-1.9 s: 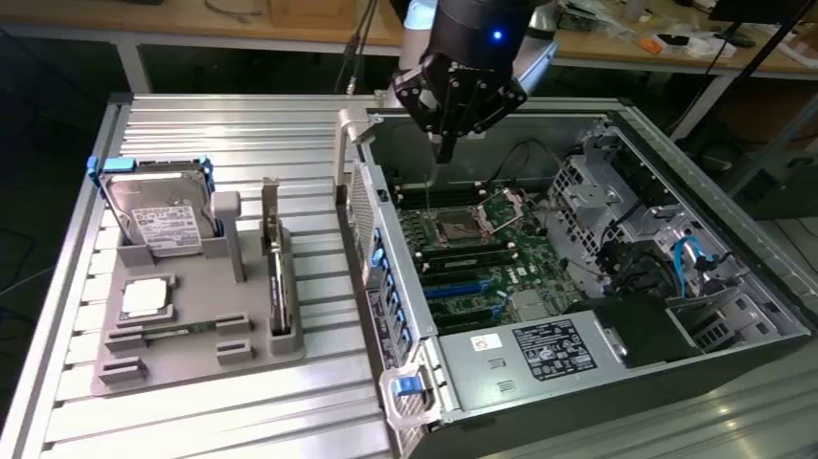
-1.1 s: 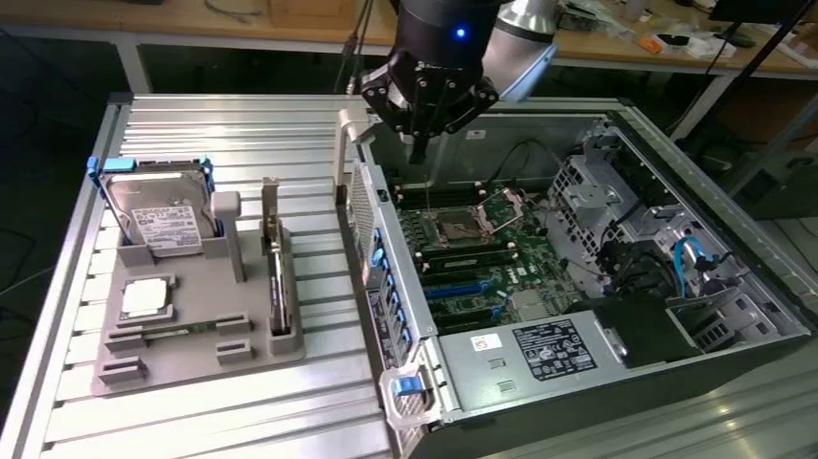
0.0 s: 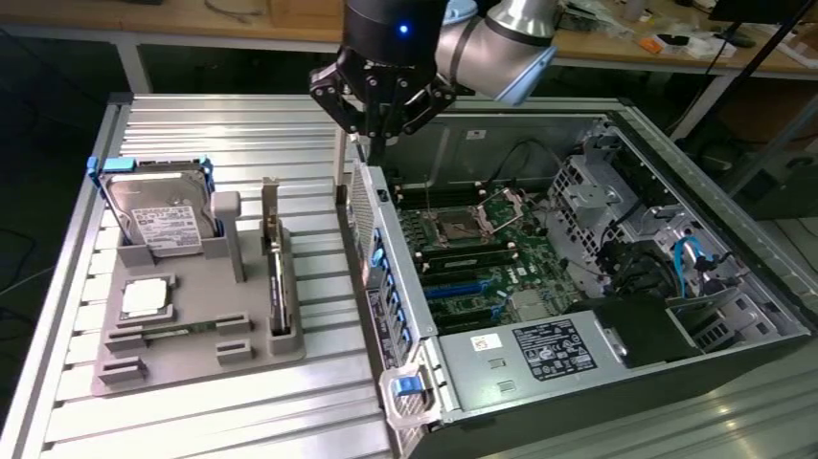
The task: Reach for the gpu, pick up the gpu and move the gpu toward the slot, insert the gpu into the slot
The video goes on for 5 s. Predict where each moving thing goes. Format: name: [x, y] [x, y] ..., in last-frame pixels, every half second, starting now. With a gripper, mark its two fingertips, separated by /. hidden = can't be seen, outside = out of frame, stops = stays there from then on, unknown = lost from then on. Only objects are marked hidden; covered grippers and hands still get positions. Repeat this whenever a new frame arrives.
gripper: [376, 160]/[375, 160] [357, 160]/[357, 160] [341, 161]/[340, 161] [324, 162]/[323, 162] [304, 162]/[304, 162] [287, 163]/[286, 163] [268, 163]/[267, 163] [257, 164]/[257, 164] stops

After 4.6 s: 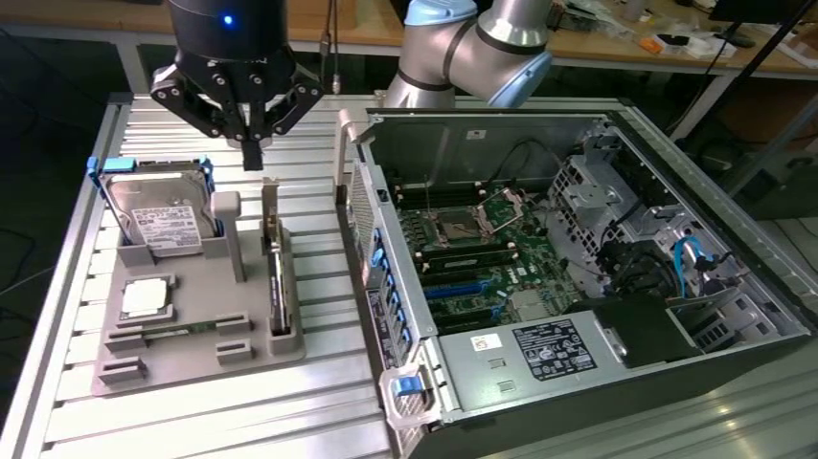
gripper: [254, 164]/[254, 164] [254, 164]/[253, 164] [254, 164]/[253, 164] [254, 164]/[253, 164] [265, 163]/[242, 164] [275, 161]/[231, 164] [274, 164]/[231, 167] [275, 174]/[232, 177] [276, 188]/[233, 192] [277, 198]/[234, 202] [278, 206]/[236, 210]

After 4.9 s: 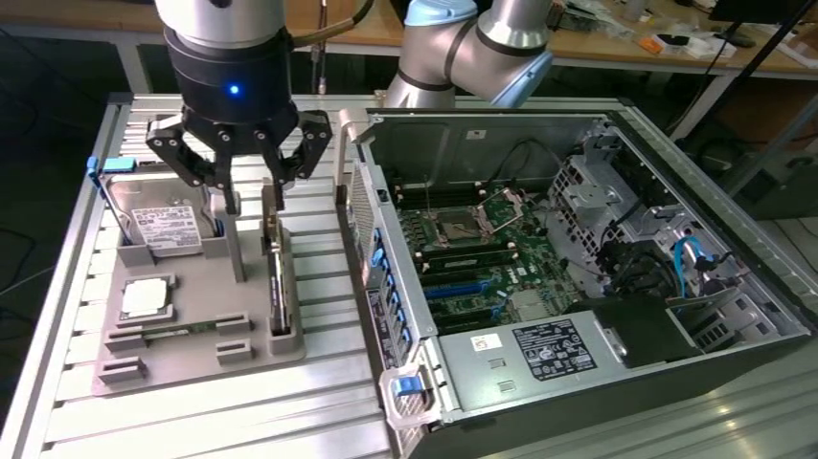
gripper: [278, 204]/[235, 208] [279, 211]/[237, 216] [279, 218]/[238, 223] [280, 225]/[239, 230] [282, 232]/[243, 237] [288, 238]/[249, 243] [291, 244]/[253, 249] [292, 251]/[254, 255] [293, 257]/[256, 261] [294, 262]/[257, 267] [295, 268]/[259, 273]

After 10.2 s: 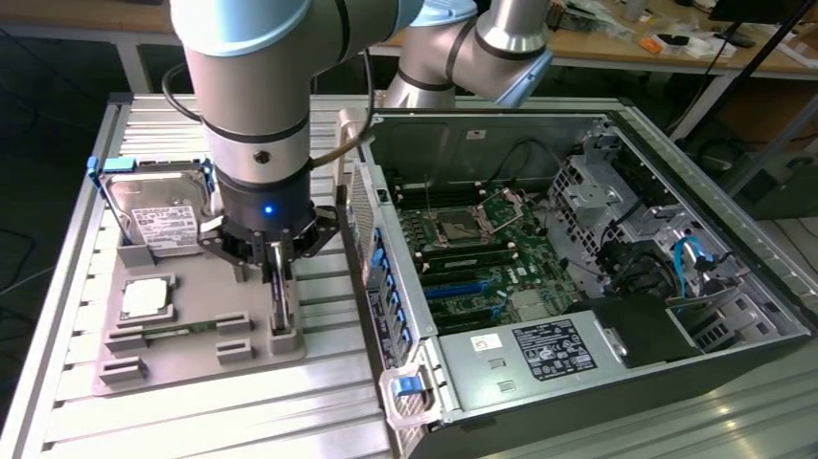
graphics card: [276, 265] [276, 261] [275, 258] [274, 253] [274, 247] [273, 242] [272, 236] [272, 227] [271, 218] [270, 208] [270, 197]
gripper: [286, 274]/[270, 276] [286, 269]/[270, 271] [285, 265]/[269, 268] [285, 261]/[269, 263] [285, 256]/[268, 258] [284, 250]/[267, 252] [284, 242]/[266, 244] [283, 235]/[265, 236] [282, 226]/[264, 228] [281, 212]/[263, 214] [281, 201]/[261, 203]

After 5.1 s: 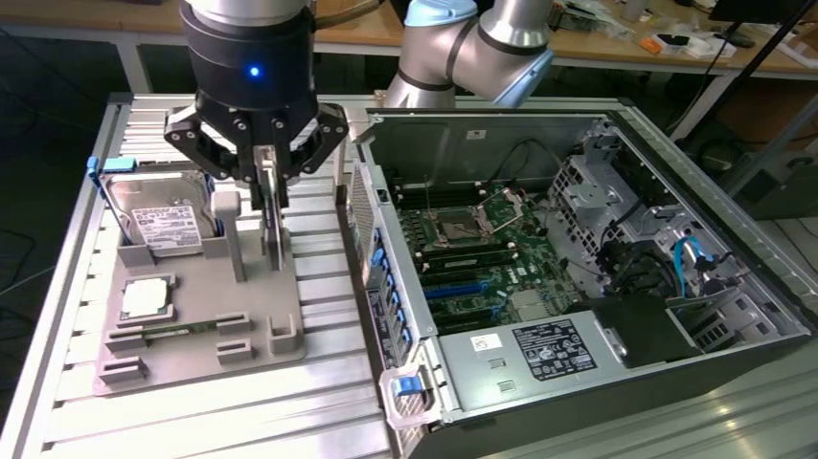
graphics card: [270, 195] [268, 183] [268, 172] [267, 161] [267, 153] [267, 145] [267, 138] [267, 130] [279, 131] [295, 131] [312, 131]
gripper: [280, 199]/[261, 201] [280, 188]/[260, 189] [279, 177]/[258, 178] [278, 164]/[257, 166] [277, 148]/[255, 150] [276, 138]/[253, 139] [276, 136]/[253, 137] [281, 136]/[258, 137] [291, 137]/[269, 138] [308, 137]/[286, 138] [322, 136]/[301, 137]

